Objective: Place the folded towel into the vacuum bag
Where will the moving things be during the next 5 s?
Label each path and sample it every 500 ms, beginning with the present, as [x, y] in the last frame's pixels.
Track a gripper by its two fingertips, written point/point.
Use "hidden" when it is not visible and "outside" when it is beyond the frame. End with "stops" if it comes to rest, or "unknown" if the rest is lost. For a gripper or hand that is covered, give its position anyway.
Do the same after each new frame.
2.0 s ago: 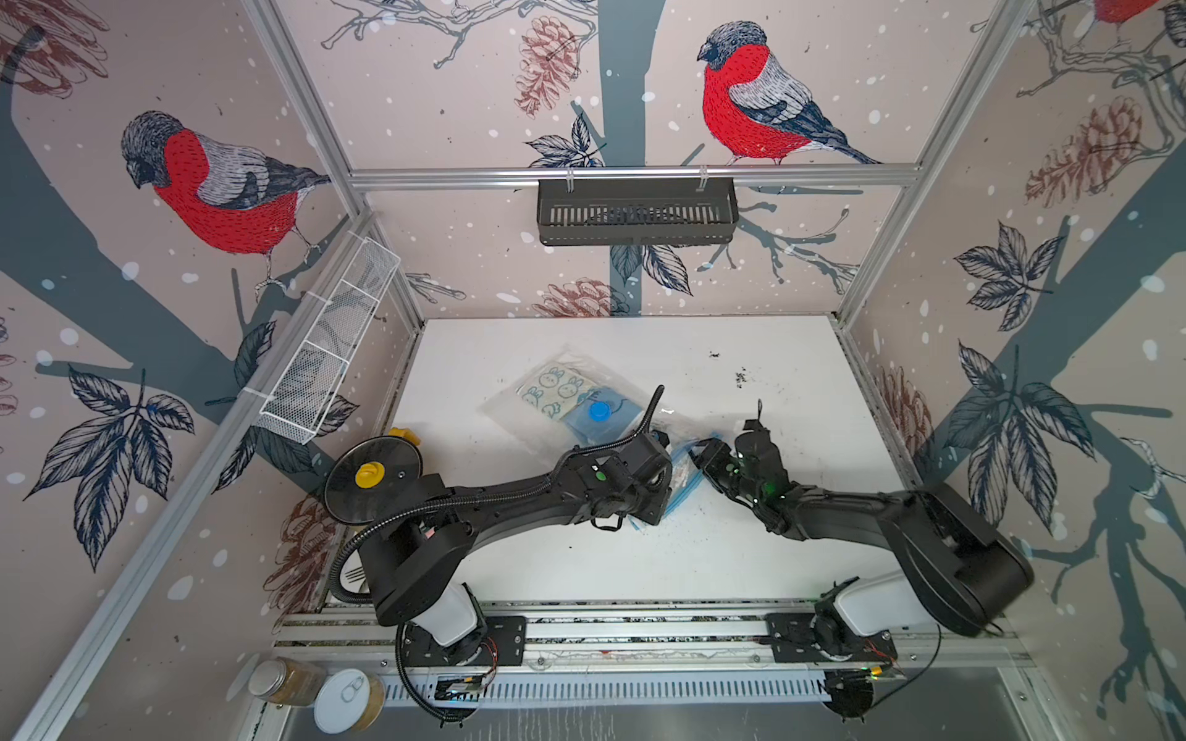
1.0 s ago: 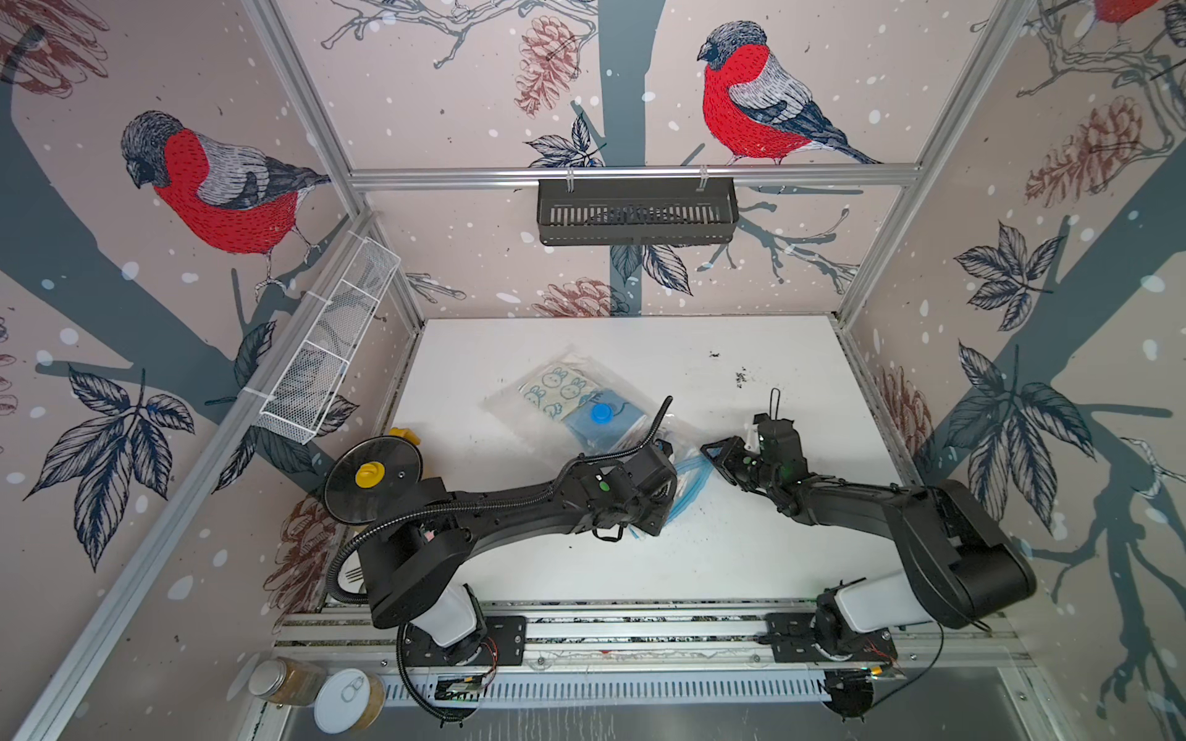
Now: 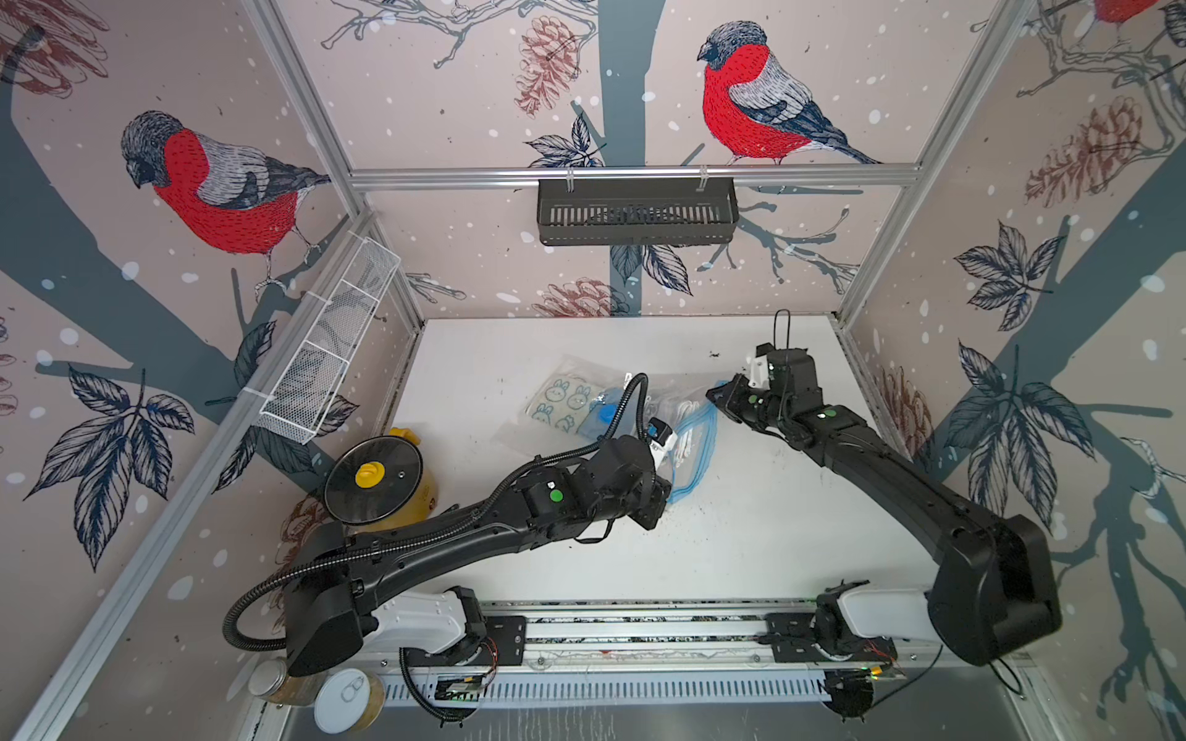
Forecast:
clear vacuum bag with folded towels: [617, 422] [637, 421] [647, 426] stops
robot's left gripper: [667, 486]/[670, 488] [655, 481]/[674, 493] [612, 475]/[645, 487] [606, 491]/[639, 500] [613, 498]/[645, 505] [614, 503]/[647, 509] [618, 503]/[650, 509] [621, 498]/[654, 503] [613, 493]/[646, 494] [608, 492]/[637, 486] [607, 487]/[635, 479]
robot's right gripper: [708, 393]/[709, 394] [721, 385]/[722, 385] [748, 401]/[762, 411] [756, 417]/[776, 430] [746, 461]/[752, 464] [748, 451]/[765, 463] [736, 457]/[751, 471] [743, 455]/[761, 472] [738, 460]/[747, 470] [746, 468]/[747, 469] [745, 471]/[745, 472]

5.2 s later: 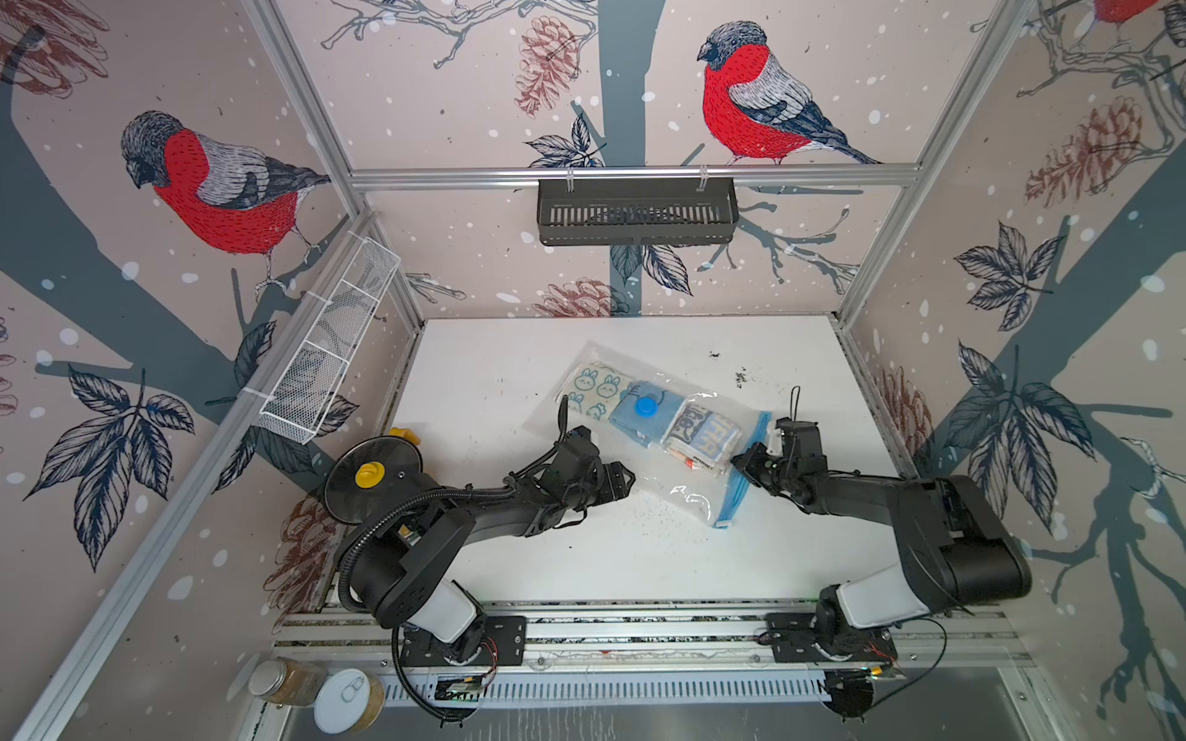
robot's left gripper: [605, 486]/[633, 478] [603, 479]/[628, 471] [609, 473]/[619, 470] [610, 454]/[611, 454] [597, 454]/[618, 450] [604, 517]/[626, 513] [610, 518]/[630, 513] [617, 520]/[636, 515] [627, 514]/[634, 512] [635, 499]/[635, 499] [632, 481]/[632, 481]
robot's right gripper: [733, 466]/[734, 466] [728, 476]/[728, 477] [721, 489]/[721, 489] [724, 492]/[724, 493] [723, 497]/[725, 500] [697, 500]/[700, 502] [691, 498]/[701, 507] [693, 522]/[700, 528] [678, 525]/[686, 533] [680, 523]/[688, 530] [675, 505]/[684, 514]

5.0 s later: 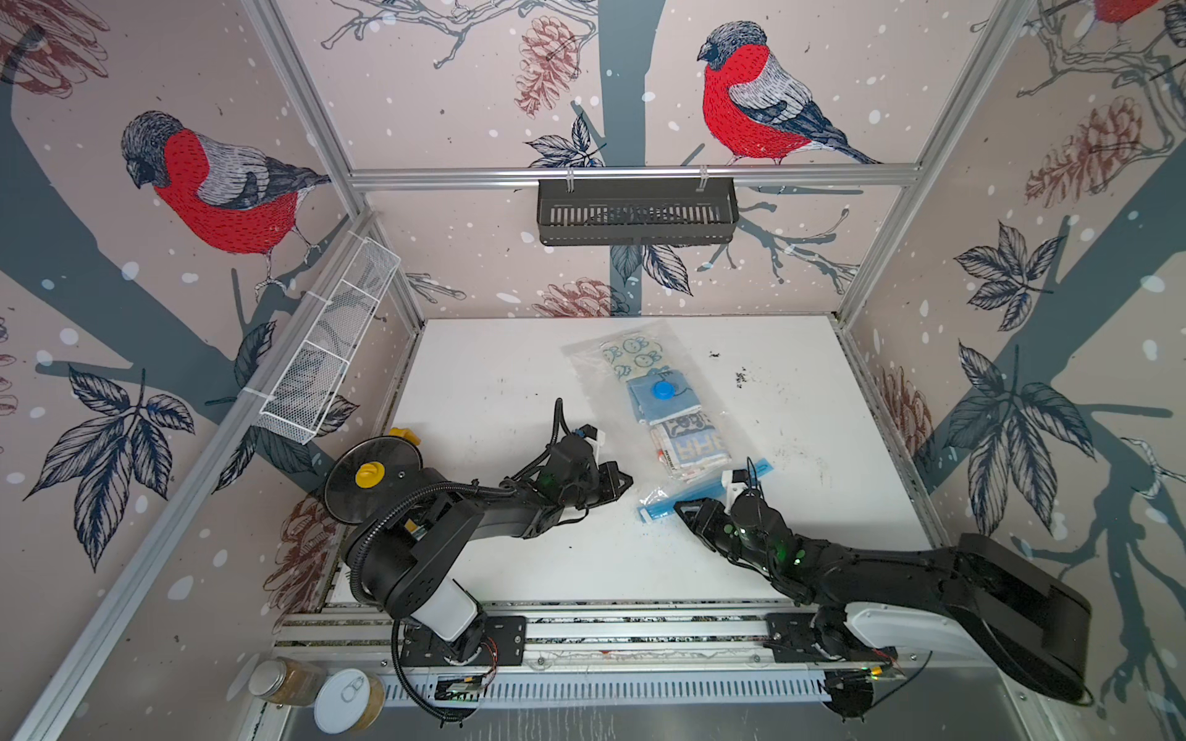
robot's left gripper: [632, 481]/[632, 481] [633, 484]/[633, 484] [626, 494]/[631, 492] [611, 526]/[622, 522] [614, 520]/[627, 513] [617, 504]/[627, 499] [623, 498]/[624, 498] [626, 498]/[626, 498] stops
robot's right gripper: [675, 505]/[684, 514] [658, 509]/[666, 517] [655, 512]/[656, 512] [643, 507]/[643, 507] [639, 512]/[639, 512] [640, 512]/[640, 512] [640, 509]/[642, 512] [645, 508]/[653, 519] [647, 514]/[654, 528] [641, 520]/[647, 531] [637, 518]/[640, 527]

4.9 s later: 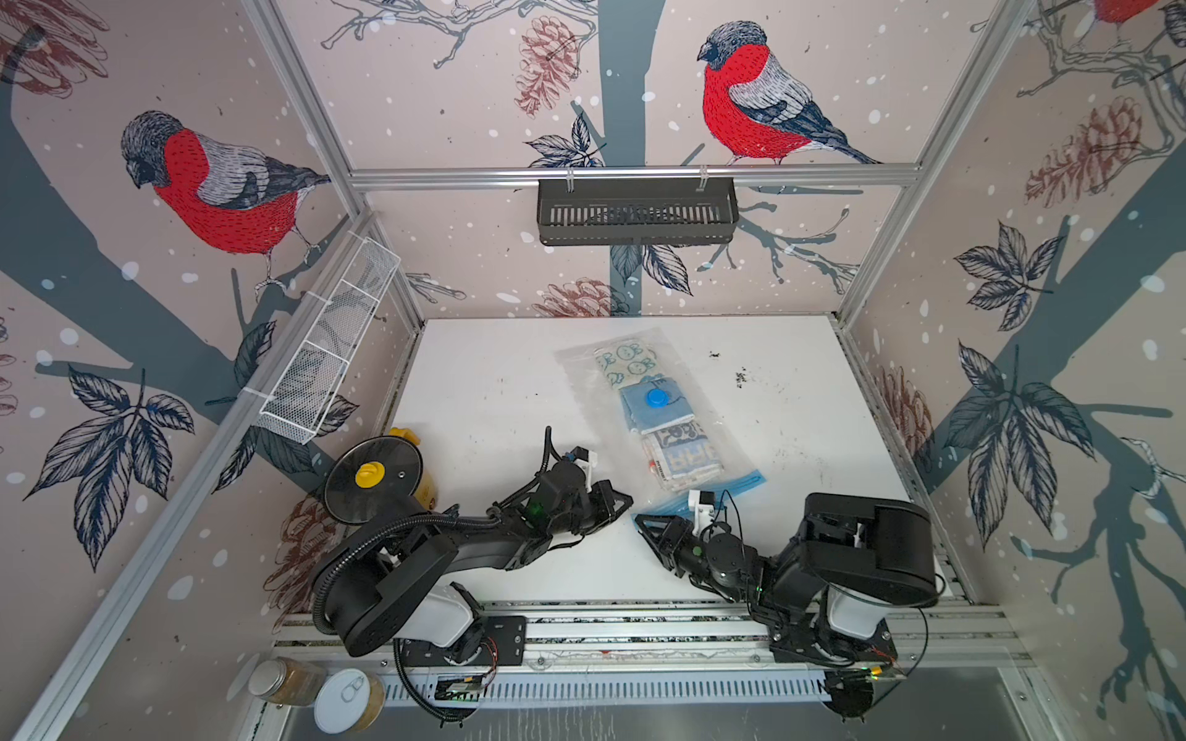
robot's right gripper: [637, 518]/[641, 527] [636, 524]/[639, 531] [631, 519]/[634, 525] [635, 518]/[637, 522] [636, 517]/[637, 519] [637, 515]/[637, 517] [642, 507]/[642, 509] [646, 510]/[646, 512] [650, 512]/[651, 514] [654, 509]/[655, 512] [659, 507]/[664, 518]

